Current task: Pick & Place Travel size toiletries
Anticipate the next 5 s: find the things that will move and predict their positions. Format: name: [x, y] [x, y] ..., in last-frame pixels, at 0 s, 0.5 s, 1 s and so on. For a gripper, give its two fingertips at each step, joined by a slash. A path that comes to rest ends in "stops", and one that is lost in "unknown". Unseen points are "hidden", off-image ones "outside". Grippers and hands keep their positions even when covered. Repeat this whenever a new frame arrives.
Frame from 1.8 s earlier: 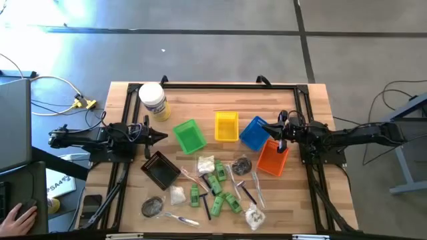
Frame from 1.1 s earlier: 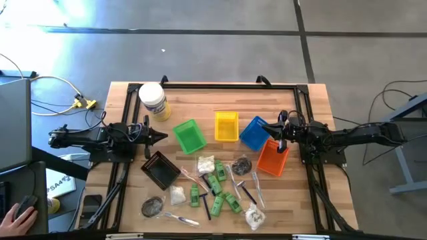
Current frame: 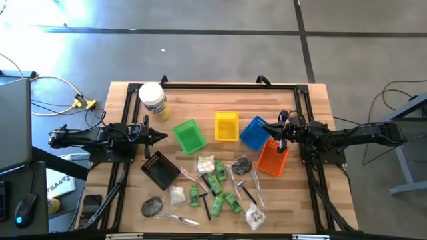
robot's right gripper: [262, 126]/[262, 126] [262, 126]/[262, 126] [262, 126]/[262, 126] [262, 126]/[262, 126] [262, 126]/[262, 126] [262, 126]/[262, 126] [262, 126]/[262, 126] [260, 128]/[260, 128] [249, 131]/[249, 131] [259, 173]/[259, 173] [261, 191]/[263, 188]

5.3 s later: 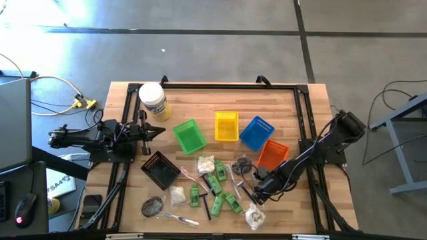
wrapped light blue toothbrush: [258, 188] [258, 188] [258, 190] [254, 191] [244, 184] [240, 152] [229, 116] [224, 113] [224, 118] [225, 122] [223, 122]
robot's right gripper: [259, 195]/[267, 187] [253, 192]/[260, 186] [255, 190]/[261, 186] [254, 187]/[254, 187] [242, 182]/[242, 182] [241, 143]/[241, 143] [228, 104]/[228, 104] [220, 111]/[220, 111] [222, 116]/[222, 116] [222, 117]/[223, 116] [219, 119]/[222, 114]

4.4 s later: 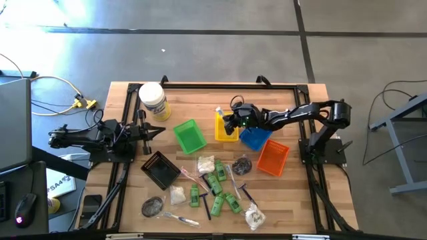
robot's left gripper: [166, 129]/[166, 129] [166, 129]/[166, 129] [166, 129]/[166, 129] [166, 129]/[166, 129] [165, 127]/[165, 127] [167, 131]/[167, 131] [188, 149]/[186, 154] [204, 187]/[200, 190] [199, 197]/[191, 202] [204, 194]/[191, 199] [202, 195]/[189, 199]
robot's right gripper: [222, 117]/[223, 117] [218, 119]/[222, 115] [239, 125]/[239, 123] [268, 124]/[268, 124] [265, 132]/[265, 132] [265, 132]/[265, 132] [265, 136]/[265, 136] [263, 139]/[263, 139] stops

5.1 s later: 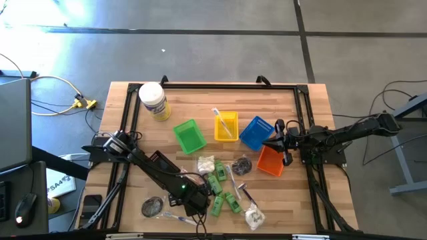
robot's left gripper: [201, 195]/[188, 199] [196, 196]/[191, 197] [197, 189]/[192, 191] [183, 171]/[179, 176] [168, 161]/[166, 167] [172, 142]/[171, 148] [191, 126]/[189, 131] [195, 132]/[191, 135] [193, 132]/[189, 136] [193, 137]/[189, 141] [194, 134]/[187, 141]

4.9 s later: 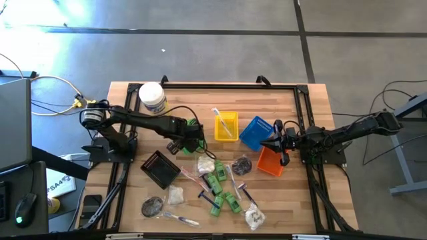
robot's left gripper: [194, 135]/[187, 141] [188, 135]/[183, 143] [171, 156]/[171, 156] [178, 150]/[178, 150] stops
robot's right gripper: [260, 142]/[260, 142] [260, 142]/[260, 142] [260, 142]/[260, 142] [260, 142]/[260, 142] [257, 144]/[257, 143] [256, 144]/[256, 144] [238, 165]/[238, 165] [217, 198]/[216, 191] [210, 206]/[211, 198] stops

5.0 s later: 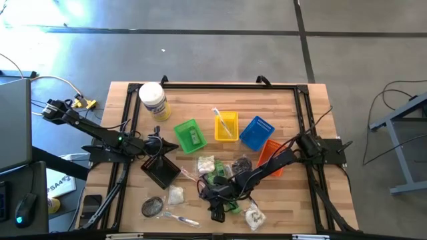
dark blue razor: [209, 200] hidden hidden hidden hidden [194, 178] [180, 169] [166, 166] [160, 167] stops
robot's left gripper: [179, 147]/[179, 147] [179, 147]/[179, 147] [179, 147]/[179, 147] [179, 147]/[179, 147] [179, 147]/[179, 147] [167, 162]/[167, 162] [154, 168]/[154, 168] stops
robot's right gripper: [209, 209]/[210, 200] [209, 207]/[208, 198] [209, 200]/[208, 191] [210, 197]/[210, 191] [206, 191]/[206, 189] [193, 182]/[192, 180] [178, 169]/[178, 168] [166, 167]/[166, 166] [160, 170]/[160, 169] [160, 169]/[161, 166] [162, 176]/[161, 171]

